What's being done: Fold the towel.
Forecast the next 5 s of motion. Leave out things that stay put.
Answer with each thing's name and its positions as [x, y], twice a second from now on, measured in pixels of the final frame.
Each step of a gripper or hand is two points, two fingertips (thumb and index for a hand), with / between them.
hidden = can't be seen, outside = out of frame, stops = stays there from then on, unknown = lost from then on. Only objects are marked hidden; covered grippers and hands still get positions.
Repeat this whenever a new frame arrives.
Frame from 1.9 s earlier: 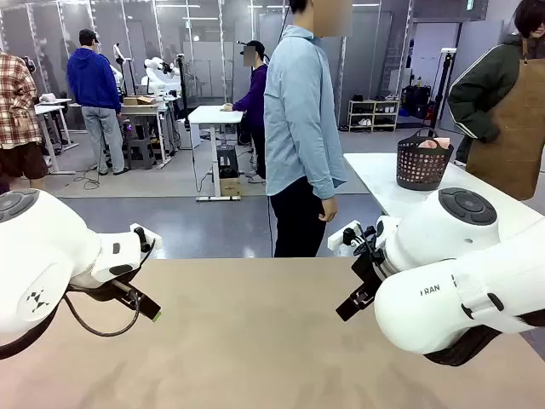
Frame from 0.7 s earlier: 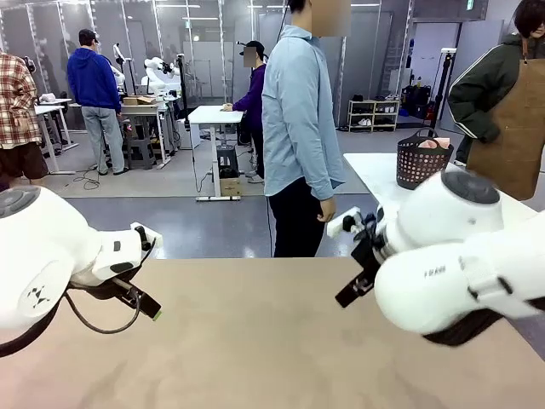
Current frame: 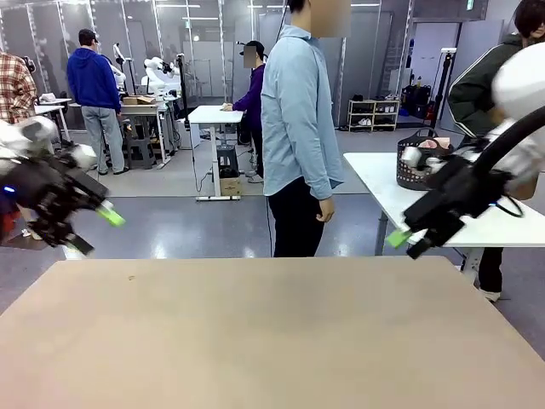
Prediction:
black perforated basket: [423, 163] [423, 163] [423, 163] [423, 163] [404, 162] [360, 175] [297, 206] [265, 206] [336, 229] [383, 251] [395, 259]
pink towel: [426, 158] [426, 158] [426, 158] [426, 158] [409, 158] [366, 170] [303, 203] [267, 202] [343, 224] [390, 246] [402, 256]
hand on the left: [330, 219]/[320, 221] [360, 195]/[357, 199] [390, 171]/[393, 178] [420, 147]/[430, 156] [390, 158]/[400, 168] [339, 173]/[349, 185] [269, 186]/[275, 205] [233, 176]/[231, 198] [298, 191]/[303, 220] [347, 207]/[347, 228] [379, 239]/[376, 253]
hand on the right: outside outside outside outside [324, 181]/[320, 187] [332, 180]/[328, 187] [319, 168]/[324, 185] [296, 167]/[301, 199] [363, 179]/[371, 195] [402, 194]/[413, 204] [411, 203]/[422, 213]
robot's left gripper: [124, 233]/[97, 255] [16, 178]/[13, 226] outside outside stops
robot's right gripper: [409, 257]/[388, 249] [481, 258]/[488, 220] [530, 253]/outside outside stops

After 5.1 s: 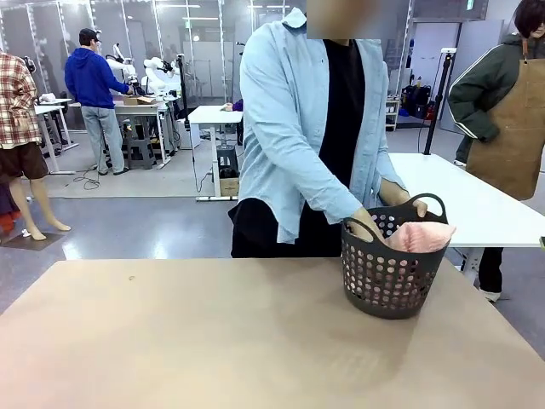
pink towel: [402, 256] [392, 191] [218, 302] [217, 305] [216, 303] [222, 285] [231, 260] [237, 252] [232, 204] [230, 238] [229, 246]
hand on the left: [385, 248]/[382, 262] [356, 156]/[354, 176] [216, 232]/[199, 247] [204, 258]/[194, 268] [196, 257]/[187, 267] [193, 246]/[180, 264] [224, 238]/[220, 256] [214, 224]/[214, 234] [155, 112]/[163, 118] [125, 158]/[133, 170] [121, 165]/[128, 176]
hand on the right: [411, 204]/[422, 214] [411, 204]/[422, 213] [414, 196]/[433, 209] [301, 175]/[303, 189] [221, 235]/[237, 254] [221, 188]/[218, 201] [275, 171]/[264, 185] [298, 186]/[285, 201] [321, 117]/[308, 129] [321, 158]/[310, 175] [331, 173]/[319, 188]

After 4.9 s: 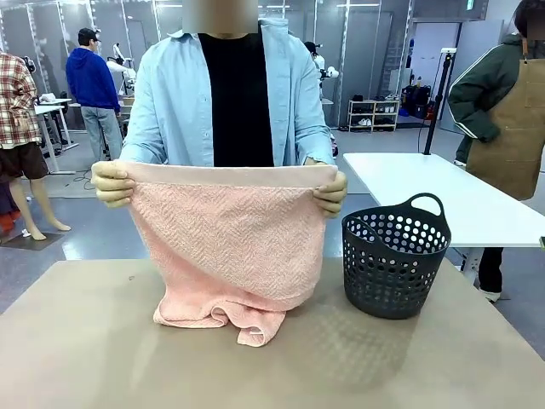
pink towel: [229, 245] [231, 249] [237, 247] [240, 247] [242, 247] [244, 247] [244, 246] [243, 246] [242, 245] [241, 244] [240, 242]
hand on the left: [120, 164]/[128, 175] [124, 170]/[131, 181] [134, 166]/[140, 178] [137, 168]/[142, 179] [140, 169]/[145, 181] [141, 168]/[146, 181] [139, 167]/[144, 180] [138, 167]/[143, 180] [136, 166]/[141, 178] [134, 164]/[139, 177] [131, 160]/[137, 174]
hand on the right: [330, 173]/[318, 188] [332, 174]/[319, 187] [344, 172]/[331, 184] [350, 173]/[338, 185] [356, 174]/[344, 186] [359, 173]/[347, 185] [359, 172]/[348, 184] [358, 172]/[347, 185] [357, 171]/[346, 183] [357, 169]/[346, 181] [357, 167]/[345, 178]
robot's left gripper: outside outside outside outside outside outside outside outside outside/[33, 163] [125, 172]/[153, 134] [151, 152]/[166, 121]
robot's right gripper: outside outside outside outside outside outside [489, 104]/[512, 119] [481, 107]/[500, 125] [431, 93]/[452, 116] [355, 98]/[372, 127] [336, 121]/[353, 151]

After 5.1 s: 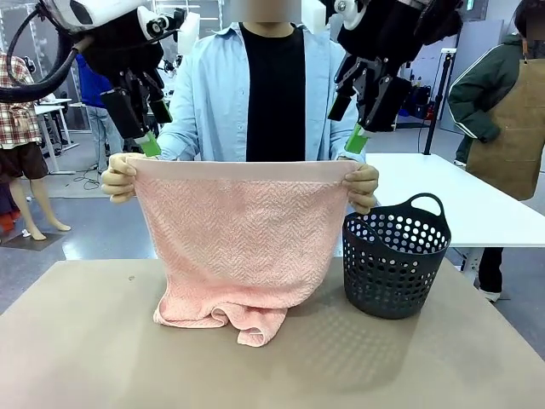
hand on the left: [131, 159]/[136, 173] [131, 159]/[136, 173] [130, 162]/[136, 176] [129, 162]/[135, 176] [127, 163]/[133, 177] [126, 161]/[131, 175] [125, 160]/[130, 175] [125, 161]/[129, 176] [125, 162]/[127, 177] [125, 163]/[125, 178] [132, 204]/[121, 224]
hand on the right: [358, 166]/[345, 177] [357, 164]/[344, 175] [357, 165]/[345, 176] [356, 166]/[344, 177] [355, 167]/[343, 178] [354, 166]/[342, 177] [352, 165]/[341, 177] [351, 166]/[343, 177] [350, 166]/[346, 178] [349, 167]/[349, 179] [333, 193]/[337, 207]
robot's left gripper: [154, 151]/[167, 122] [156, 151]/[169, 121] [157, 157]/[170, 128] [161, 176]/[174, 149] [166, 184]/[177, 157] [170, 187]/[173, 178] [169, 187]/[169, 187] stops
robot's right gripper: [335, 121]/[351, 150] [333, 120]/[348, 148] [325, 130]/[338, 158] [308, 147]/[317, 174] [302, 163]/[310, 189] [300, 176]/[305, 197] [304, 188]/[306, 198] [304, 195]/[305, 196] stops

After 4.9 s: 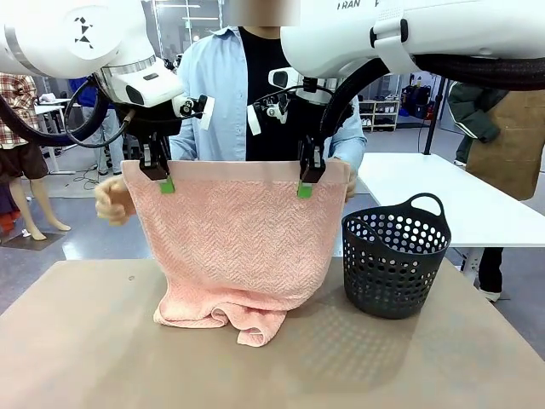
pink towel: [236, 242] [236, 242] [234, 238] [231, 232] [234, 243] [235, 246] [235, 241] stops
hand on the left: [124, 184]/[112, 204] [165, 285]/[158, 300] [174, 264]/[168, 281] [165, 243]/[160, 259] [169, 228]/[166, 245] [167, 212]/[164, 227] [157, 173]/[153, 187] [148, 143]/[143, 158] [146, 166]/[138, 179] [135, 158]/[106, 169] [126, 155]/[124, 165]
hand on the right: [342, 175]/[348, 188] [298, 264]/[294, 284] [273, 261]/[262, 278] [282, 239]/[273, 256] [302, 227]/[297, 243] [312, 212]/[310, 228] [318, 175]/[320, 188] [322, 146]/[326, 158] [325, 159]/[331, 176] [339, 159]/[349, 181] [343, 164]/[331, 176]

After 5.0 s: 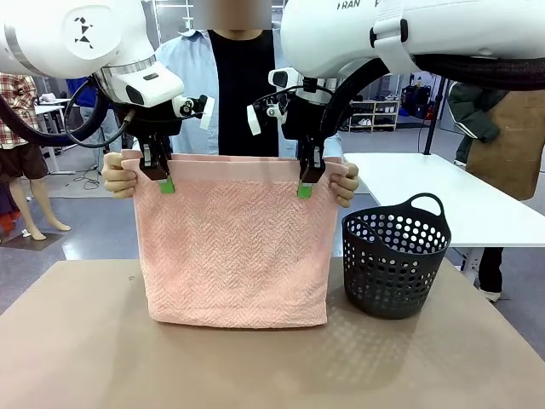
hand on the left: [126, 155]/[124, 165] [129, 157]/[100, 159] [130, 156]/[102, 160] [131, 155]/[103, 159] [132, 150]/[104, 153] [132, 146]/[104, 149] [132, 147]/[100, 150] [132, 147]/[97, 151] [131, 151]/[98, 156] [129, 154]/[100, 162] [128, 158]/[101, 167]
hand on the right: [343, 164]/[331, 176] [345, 162]/[370, 173] [344, 160]/[353, 172] [343, 158]/[341, 170] [344, 153]/[349, 163] [345, 149]/[355, 157] [344, 149]/[353, 156] [343, 149]/[350, 156] [341, 154]/[346, 163] [339, 160]/[341, 171] [337, 165]/[337, 178]
robot's left gripper: [169, 189]/[169, 188] [169, 189]/[170, 188] [166, 195]/[172, 178] [163, 186]/[169, 167] [161, 155]/[169, 127] [177, 160]/[184, 133] [175, 171]/[182, 150] [173, 177]/[176, 165] [174, 175]/[174, 173] stops
robot's right gripper: [304, 195]/[304, 196] [304, 195]/[304, 196] [303, 189]/[306, 200] [304, 179]/[307, 196] [311, 141]/[316, 166] [306, 143]/[310, 166] [300, 153]/[304, 174] [301, 169]/[304, 184] [300, 177]/[301, 181] stops

